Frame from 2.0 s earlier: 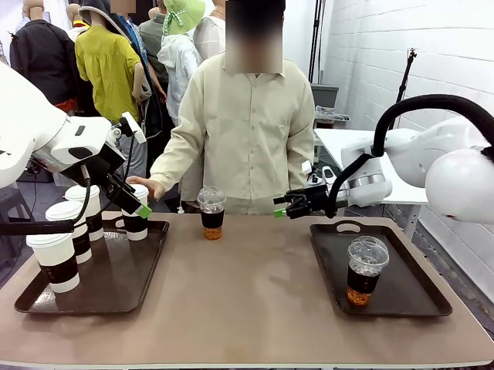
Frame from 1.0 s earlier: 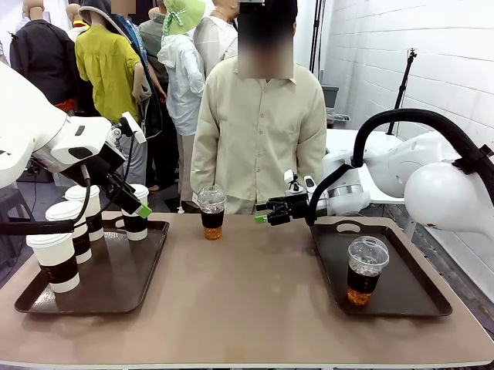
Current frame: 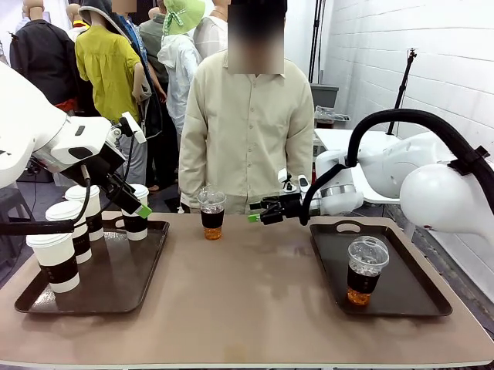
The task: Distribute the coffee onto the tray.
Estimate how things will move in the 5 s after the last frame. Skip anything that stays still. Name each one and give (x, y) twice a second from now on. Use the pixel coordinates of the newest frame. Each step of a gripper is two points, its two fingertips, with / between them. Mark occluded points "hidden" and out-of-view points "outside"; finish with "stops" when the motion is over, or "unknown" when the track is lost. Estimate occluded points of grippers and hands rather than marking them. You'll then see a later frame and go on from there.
robot's right gripper: (251, 208)/(250, 218) (239, 209)/(237, 219) (232, 210)/(230, 220) (226, 211)/(225, 221) (223, 212)/(221, 223) (219, 212)/(218, 223) (215, 213)/(214, 222) (213, 215)/(212, 225) (211, 205)/(207, 214) (209, 208)/(206, 215) (205, 210)/(204, 214)

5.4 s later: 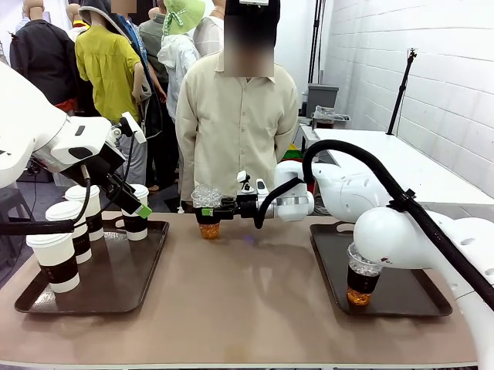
clear plastic cup of iced coffee: (208, 211) (213, 187) (247, 176) (271, 174) (284, 175) (297, 175) (320, 180) (347, 196) (358, 217) (362, 227) (361, 230)
robot's right gripper: (205, 206)/(204, 210) (212, 182)/(211, 186) (242, 169)/(243, 172) (265, 174)/(267, 177) (266, 176)/(268, 179) (276, 176)/(278, 179) (318, 176)/(321, 180) (342, 199)/(346, 204) (350, 216)/(353, 222) (355, 225)/(358, 232) (354, 229)/(357, 235)

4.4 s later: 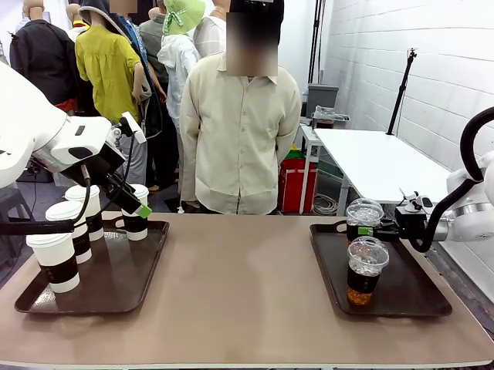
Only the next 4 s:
robot's right gripper: (354, 224)/(357, 230) (354, 228)/(357, 234) (354, 228)/(357, 234) (356, 227)/(361, 236) (362, 228)/(368, 237) (374, 234)/(381, 242) (385, 238)/(392, 246) stops

